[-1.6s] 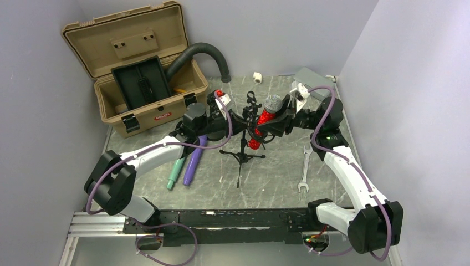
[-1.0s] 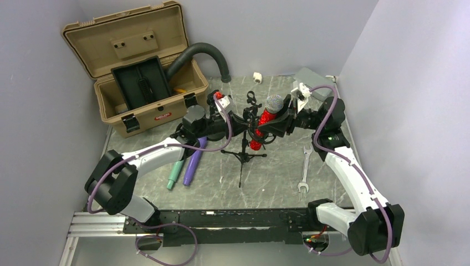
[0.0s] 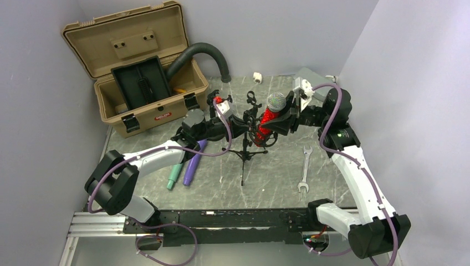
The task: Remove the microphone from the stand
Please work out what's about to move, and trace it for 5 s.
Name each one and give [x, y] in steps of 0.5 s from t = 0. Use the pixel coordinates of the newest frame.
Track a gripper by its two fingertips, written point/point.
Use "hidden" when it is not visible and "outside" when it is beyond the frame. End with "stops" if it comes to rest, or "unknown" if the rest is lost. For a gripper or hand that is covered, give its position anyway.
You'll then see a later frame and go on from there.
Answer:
red glitter microphone: [269, 118] [273, 121] [277, 123] [282, 116] [286, 109] [284, 99] [281, 88] [277, 81] [271, 82] [272, 83] [249, 83]
black tripod stand with shock mount: [253, 145] [257, 146] [261, 147] stops
robot's left gripper: [251, 126]/[251, 126] [259, 127]/[259, 128] [262, 130]/[262, 130] [262, 130]/[263, 131] [263, 131]/[264, 135] [252, 128]/[258, 149] [238, 117]/[245, 140] [230, 91]/[239, 117] [250, 87]/[255, 111] [266, 93]/[267, 106] [270, 101]/[270, 109]
robot's right gripper: [261, 123]/[262, 114] [265, 127]/[267, 117] [268, 130]/[270, 120] [271, 124]/[274, 113] [278, 113]/[281, 100] [273, 108]/[276, 96] [270, 94]/[273, 83] [268, 85]/[270, 74] [261, 88]/[261, 78] stops

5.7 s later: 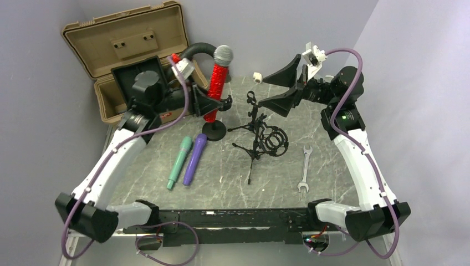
red glitter microphone: [217, 82] [196, 126] [199, 153] [208, 159] [213, 164] [214, 165] [225, 169] [219, 168] [213, 167] stops
robot's left gripper: [219, 97]/[222, 103] [191, 144]/[197, 146] [198, 164]/[203, 165] [207, 174]/[213, 174] [211, 176]/[217, 175] [212, 175]/[218, 175] [209, 174]/[221, 173] [209, 162]/[223, 167] [206, 140]/[220, 151] [206, 123]/[219, 139] [212, 118]/[224, 134]
robot's right gripper: [259, 101]/[263, 79] [262, 103]/[268, 81] [267, 100]/[274, 80] [271, 97]/[281, 78] [273, 98]/[283, 79] [273, 106]/[284, 86] [275, 116]/[285, 97] [291, 113]/[306, 101] [282, 135]/[289, 122] [260, 143]/[262, 129] [255, 140]/[255, 127]

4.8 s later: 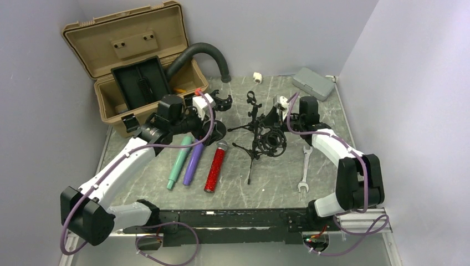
black tripod stand with shock mount: [264, 148] [264, 147] [261, 142] [260, 129] [259, 119] [257, 118] [256, 114] [256, 118] [255, 122] [249, 112] [245, 104]
robot's left gripper: [210, 119]/[222, 135] [218, 121]/[229, 136] [229, 128]/[236, 142] [233, 124]/[239, 139] [232, 115]/[239, 132] [238, 111]/[239, 131] [246, 124]/[243, 138] [250, 135]/[249, 138] [248, 138]/[247, 141] [239, 127]/[239, 130] [240, 123]/[241, 126]
robot's right gripper: [255, 140]/[256, 126] [253, 140]/[252, 130] [249, 134]/[249, 132] [257, 118]/[256, 116] [246, 112]/[247, 110] [239, 119]/[239, 117] [238, 113]/[237, 111] [238, 116]/[237, 114] [239, 121]/[240, 102] [245, 120]/[248, 101] [241, 116]/[244, 105]

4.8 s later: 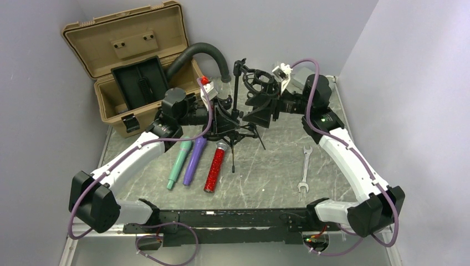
black tripod stand with shock mount: [245, 104] [246, 104] [245, 103] [245, 108] [249, 116] [251, 119] [249, 118] [249, 117] [248, 113] [251, 108] [251, 110]
robot's left gripper: [239, 123]/[240, 126] [241, 122]/[242, 125] [244, 123]/[244, 125] [244, 126]/[244, 128] [242, 126]/[243, 128] [242, 124]/[243, 126] [242, 126]/[242, 128] [243, 125]/[243, 127] [244, 124]/[244, 125] [248, 118]/[248, 119] [248, 121]/[248, 122]
robot's right gripper: [242, 117]/[245, 103] [241, 113]/[242, 109] [243, 113]/[244, 110] [242, 115]/[243, 110] [247, 121]/[248, 113] [253, 122]/[257, 108] [249, 123]/[252, 109] [247, 121]/[248, 115] [247, 119]/[248, 114] [247, 114]/[251, 106] [247, 120]/[254, 103]

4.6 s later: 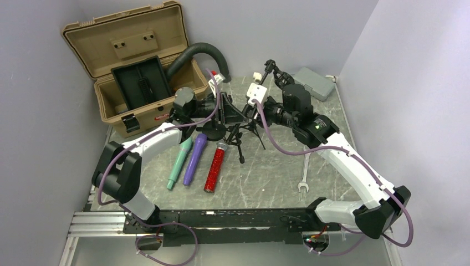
robot's right gripper: [246, 115]/[250, 105] [249, 120]/[255, 103] [249, 122]/[252, 107] [248, 119]/[249, 113] [247, 114]/[250, 107] [246, 117]/[250, 105] [250, 122]/[255, 108] [249, 118]/[252, 109] [249, 119]/[253, 109] [250, 121]/[253, 110] [251, 120]/[252, 114]

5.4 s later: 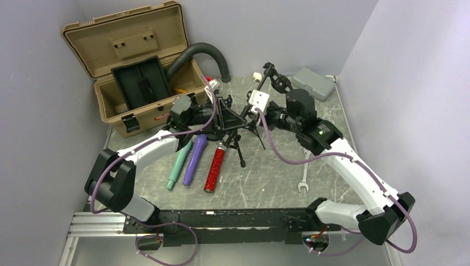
black tripod stand with shock mount: [250, 110] [252, 110] [248, 107] [252, 121] [252, 124] [250, 124] [246, 121] [243, 118] [242, 120] stops
robot's left gripper: [247, 122]/[247, 123] [249, 121]/[249, 121] [243, 118]/[243, 119] [245, 131]/[244, 133] [244, 133]/[244, 135] [246, 136]/[246, 138] [252, 129]/[252, 130] [249, 116]/[250, 117] [246, 116]/[247, 118] [248, 121]/[248, 123] [253, 124]/[253, 126]
robot's right gripper: [250, 115]/[252, 110] [246, 115]/[253, 100] [269, 109]/[282, 89] [277, 95]/[292, 76] [280, 101]/[294, 84] [278, 95]/[281, 91] [266, 105]/[269, 100] [263, 118]/[274, 98] [262, 122]/[270, 103] [259, 122]/[264, 106] [253, 129]/[255, 116]

